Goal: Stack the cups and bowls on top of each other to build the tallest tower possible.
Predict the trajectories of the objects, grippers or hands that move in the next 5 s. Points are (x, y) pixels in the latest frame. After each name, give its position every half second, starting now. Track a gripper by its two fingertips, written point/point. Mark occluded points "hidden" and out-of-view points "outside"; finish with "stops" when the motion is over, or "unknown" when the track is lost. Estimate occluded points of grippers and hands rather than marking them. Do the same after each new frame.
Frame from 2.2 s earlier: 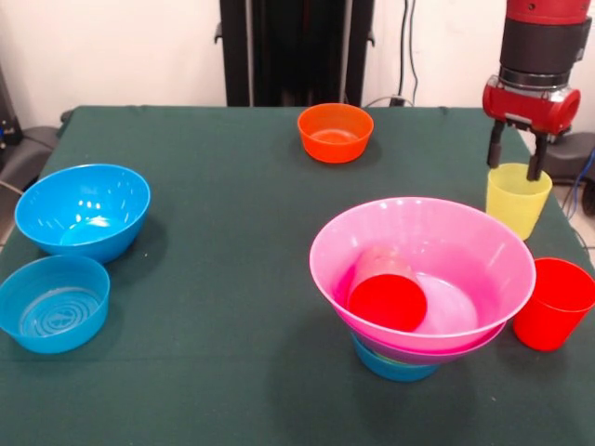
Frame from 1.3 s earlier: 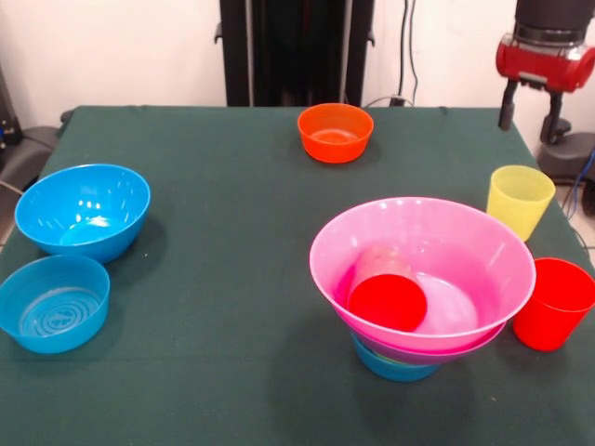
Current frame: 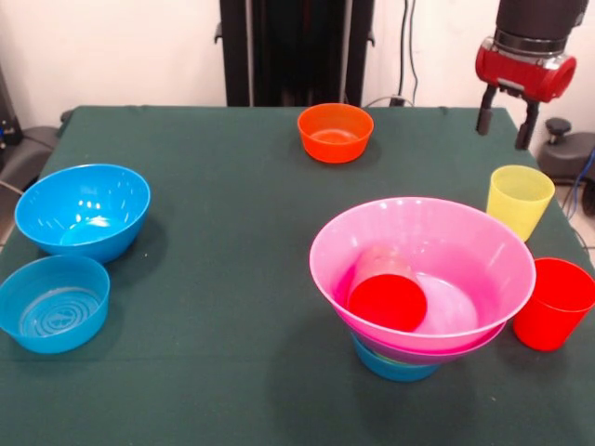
yellow cup: (519, 204) (519, 204) (519, 204) (519, 204) (518, 204) (515, 204) (512, 203) (510, 201) (521, 187) (533, 168) (538, 151)
gripper: (517, 148)/(488, 136) (498, 163)/(472, 150) (497, 175)/(470, 161) (507, 186)/(481, 173) (501, 205)/(475, 191) (487, 213)/(462, 199) (499, 206)/(487, 200) (492, 202)/(492, 201) (504, 187)/(504, 187) (518, 168)/(518, 167) (524, 146)/(524, 145)

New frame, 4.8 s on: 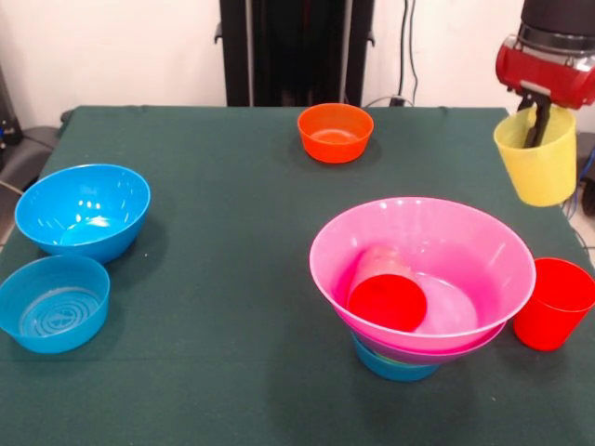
yellow cup: (538, 155) (536, 144) (534, 151) (521, 192) (493, 235) (471, 253) (465, 249) (471, 229) (472, 231) (466, 269) (455, 265)
gripper: (522, 155)/(522, 155) (521, 144)/(520, 143) (518, 147)/(518, 147) (504, 187)/(503, 187) (478, 232)/(477, 231) (458, 248)/(457, 248) (452, 242)/(452, 242) (458, 224)/(457, 224) (465, 221)/(454, 214) (475, 227)/(442, 207) (479, 223)/(446, 203)

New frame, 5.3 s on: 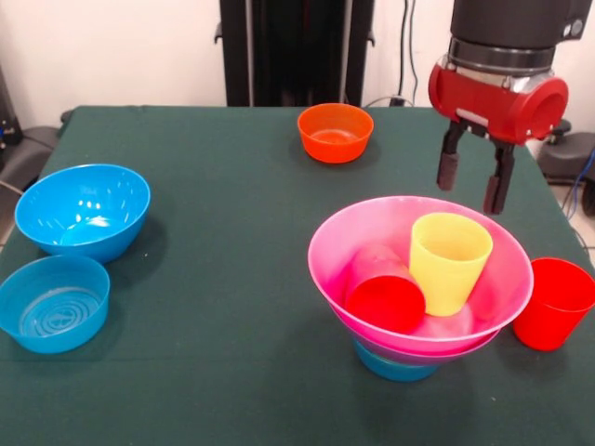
gripper: (482, 214)/(448, 195) (472, 190)/(437, 173) (438, 193)/(406, 175) (360, 216)/(332, 196) (273, 216)/(249, 196) (234, 197)/(208, 180) (226, 190)/(199, 175) (205, 188)/(178, 175) (211, 191)/(182, 179) (291, 183)/(258, 173) (350, 172)/(317, 163)

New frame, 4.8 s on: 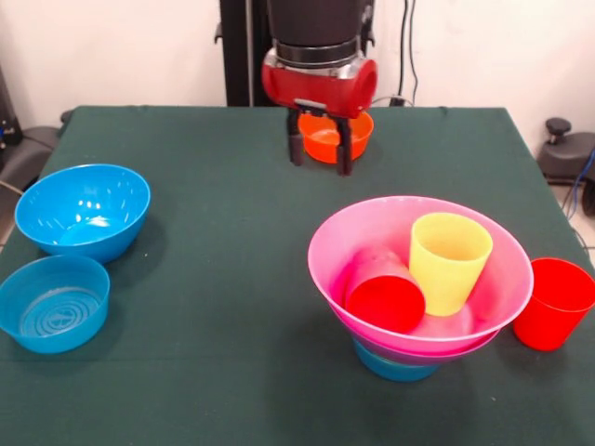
small orange bowl: (336, 133) (336, 133) (336, 133) (336, 133) (336, 133) (335, 131) (334, 125) (334, 122) stops
gripper: (332, 175)/(298, 167) (365, 165)/(333, 158) (369, 152)/(339, 146) (362, 139)/(334, 133) (357, 149)/(332, 143) (373, 162)/(348, 156) (379, 153)/(355, 148) (381, 124)/(356, 119) (381, 117)/(356, 112) (378, 119)/(355, 113) (371, 119)/(349, 112)

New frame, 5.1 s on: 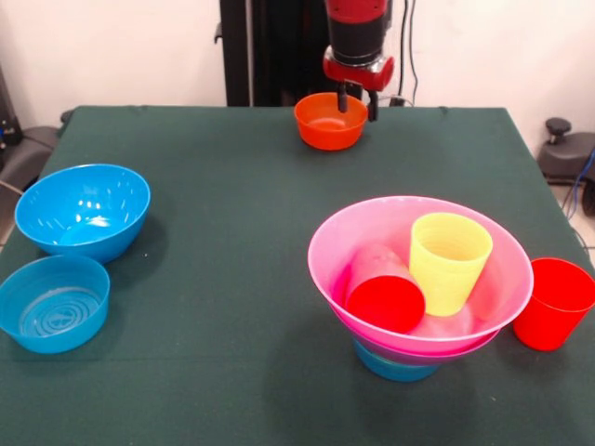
small orange bowl: (331, 121) (332, 109) (327, 98) (322, 100) (316, 107) (313, 111) (321, 120) (350, 123) (385, 106) (392, 111) (383, 165)
gripper: (371, 119)/(349, 112) (374, 126)/(352, 120) (356, 122)/(350, 120) (352, 121)/(349, 120) (348, 122)/(348, 122) (346, 127)/(346, 127) (354, 140)/(354, 140) (389, 152)/(389, 152) (426, 131)/(426, 131) (435, 135)/(435, 135) (426, 197)/(426, 197)

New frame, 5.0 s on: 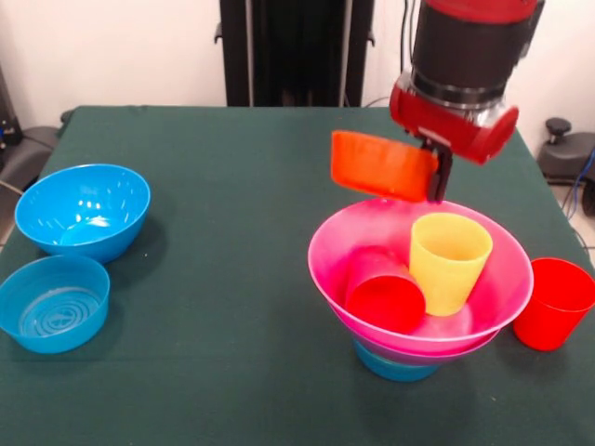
yellow cup: (449, 262) (458, 276) (472, 281) (454, 275) stops
small orange bowl: (383, 165) (377, 203) (409, 201) (417, 221) (377, 219) stops
gripper: (426, 197)/(426, 197) (419, 236)/(419, 236) (455, 235)/(455, 235) (482, 227)/(458, 212) (500, 221)/(459, 198) (510, 207)/(465, 185) (430, 183)/(390, 162) (273, 186)/(245, 165) (253, 216)/(228, 194) (249, 217)/(224, 196) (256, 205)/(228, 186)

